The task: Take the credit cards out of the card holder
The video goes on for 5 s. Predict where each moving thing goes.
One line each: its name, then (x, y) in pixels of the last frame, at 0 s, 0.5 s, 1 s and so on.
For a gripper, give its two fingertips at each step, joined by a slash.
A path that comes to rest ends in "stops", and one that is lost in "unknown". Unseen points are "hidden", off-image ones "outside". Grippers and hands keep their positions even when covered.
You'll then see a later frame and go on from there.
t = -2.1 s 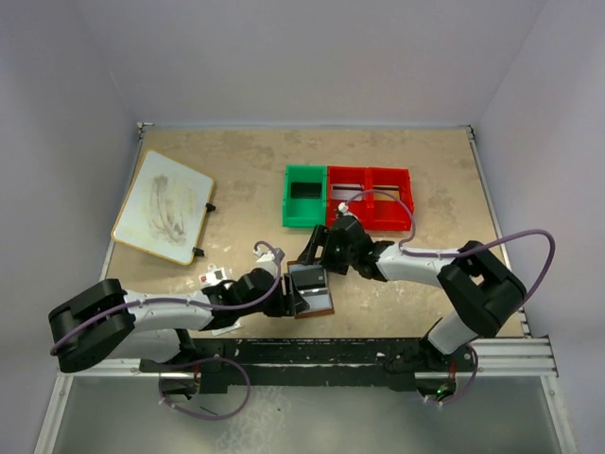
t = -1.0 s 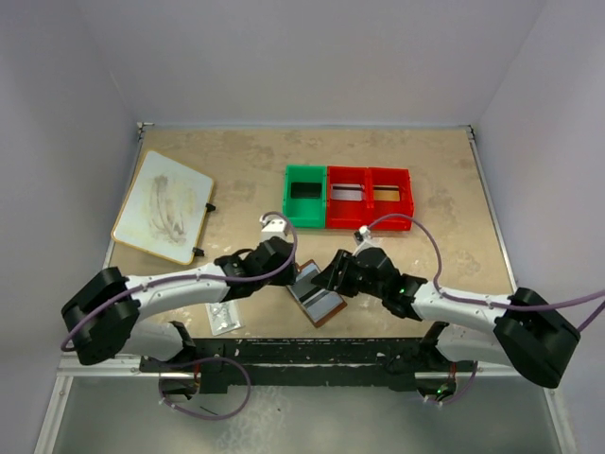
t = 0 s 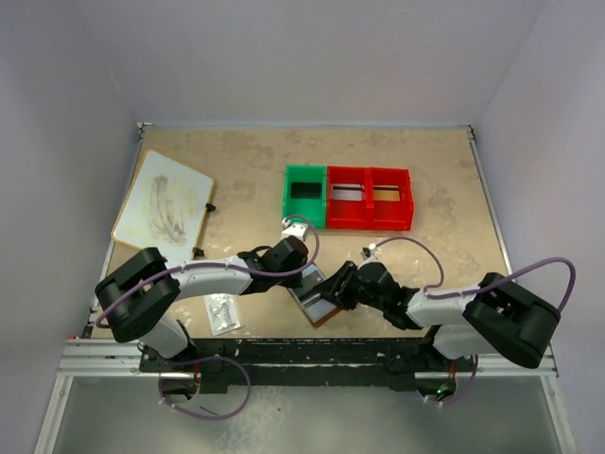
black credit card: (310, 286) (310, 286) (310, 286) (310, 286) (310, 286) (311, 286) (312, 286) (311, 288) (315, 294) (319, 297) (320, 297)
robot's left gripper: (297, 276)/(300, 277) (297, 276)/(300, 277) (297, 277)/(300, 278) (298, 278)/(300, 278) (297, 278)/(300, 278) (297, 279)/(299, 279) (296, 280)/(299, 280) (294, 282)/(299, 282) (307, 282)/(309, 283) stops
robot's right gripper: (314, 289)/(320, 295) (315, 288)/(320, 294) (316, 287)/(320, 291) (317, 288)/(320, 291) (316, 288)/(318, 290) (321, 290)/(322, 291) (319, 289)/(320, 290) (320, 289)/(320, 289) (322, 295)/(322, 295) (328, 297)/(328, 298) (323, 296)/(324, 298)

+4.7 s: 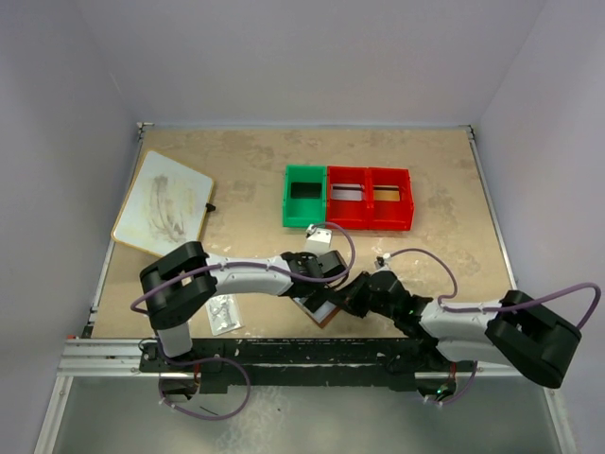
black credit card: (320, 297) (320, 297) (320, 297) (320, 297) (325, 297) (340, 287) (346, 271) (339, 253) (326, 236) hidden hidden
robot's left gripper: (310, 282)/(312, 282) (310, 282)/(312, 282) (310, 282)/(312, 283) (310, 282)/(312, 283) (309, 282)/(311, 282) (299, 283)/(301, 283) (286, 273)/(292, 273) (248, 257)/(263, 257) (207, 241)/(230, 238) (192, 235)/(219, 228) (183, 231)/(210, 223)
robot's right gripper: (328, 297)/(329, 298) (317, 295)/(319, 297) (313, 294)/(316, 296) (319, 295)/(319, 295) (327, 294)/(327, 294) (342, 291)/(342, 291) (351, 269)/(351, 269) (341, 262)/(341, 262) (316, 219)/(316, 219) (312, 192)/(312, 192) (307, 192)/(307, 192)

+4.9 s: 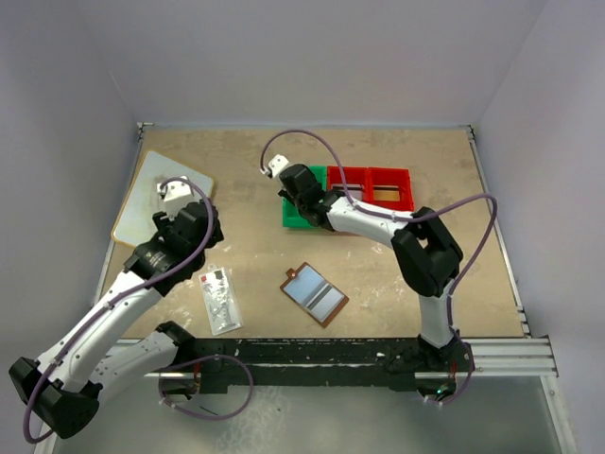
robot's right gripper: (307, 191)/(307, 191) (307, 186)/(307, 186) (308, 183)/(308, 183) (308, 188)/(311, 183) (312, 193)/(317, 185) (312, 194)/(318, 184) (308, 178)/(316, 169) (303, 193)/(303, 193) (302, 203)/(302, 203) (306, 199)/(306, 199) (309, 196)/(309, 196)

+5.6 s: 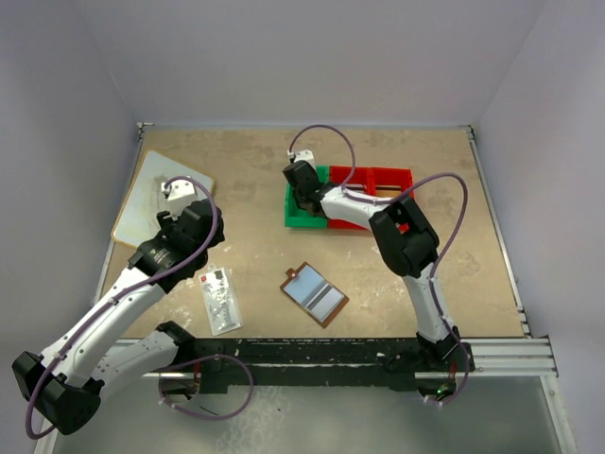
robot's left gripper: (185, 232)/(211, 224) (185, 232)/(211, 224) (189, 233)/(215, 227) (231, 257)/(256, 253) (279, 300)/(299, 299) (291, 291)/(306, 288) (299, 280)/(312, 280) (309, 272)/(324, 274) (288, 270)/(308, 269) (287, 289)/(301, 288) (285, 294)/(294, 294)
robot's right gripper: (306, 197)/(311, 196) (303, 186)/(312, 183) (322, 244)/(335, 241) (330, 271)/(343, 270) (331, 283)/(343, 283) (332, 292)/(341, 292) (325, 308)/(331, 308) (310, 315)/(315, 316) (317, 302)/(325, 303) (316, 293)/(323, 294) (315, 292)/(320, 293)

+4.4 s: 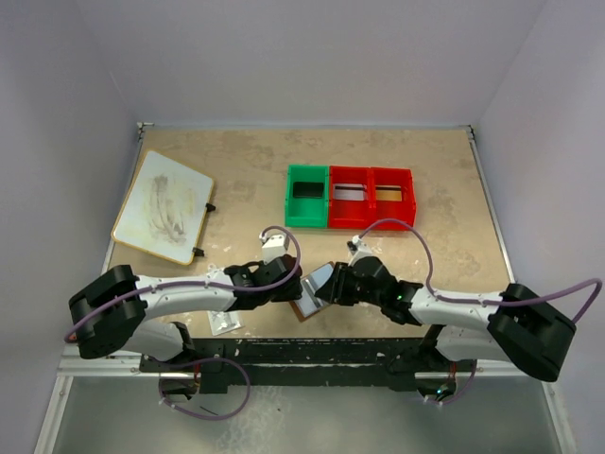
robot's left gripper: (286, 289)/(301, 287) (287, 294)/(295, 293) (288, 296)/(296, 297) (297, 288)/(306, 287) (298, 292)/(304, 292) (297, 292)/(303, 292) (294, 291)/(301, 291) (295, 298)/(301, 298) stops

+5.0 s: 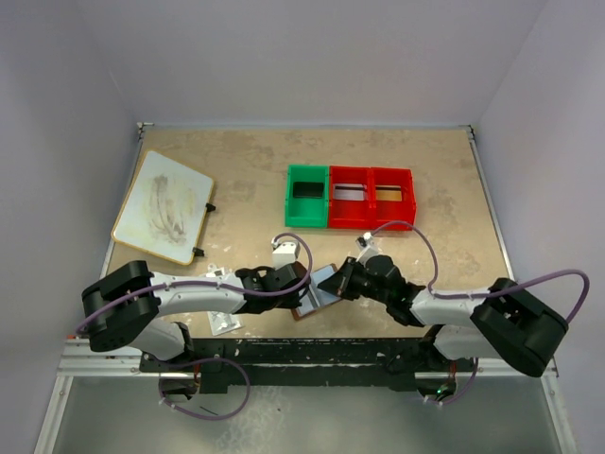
robot's left gripper: (294, 296)/(298, 296) (294, 296)/(298, 296) (292, 295)/(295, 295) (293, 295)/(296, 295) (293, 296)/(296, 296) (292, 295)/(298, 295) (307, 296)/(310, 296) stops
robot's right gripper: (318, 285)/(318, 285) (316, 294)/(319, 294) (310, 295)/(310, 295) (315, 294)/(315, 294) (323, 291)/(323, 291) (326, 291)/(326, 291) (327, 291)/(327, 291) (327, 291)/(329, 292) (321, 287)/(325, 287) (319, 286)/(321, 287) (315, 292)/(316, 291)

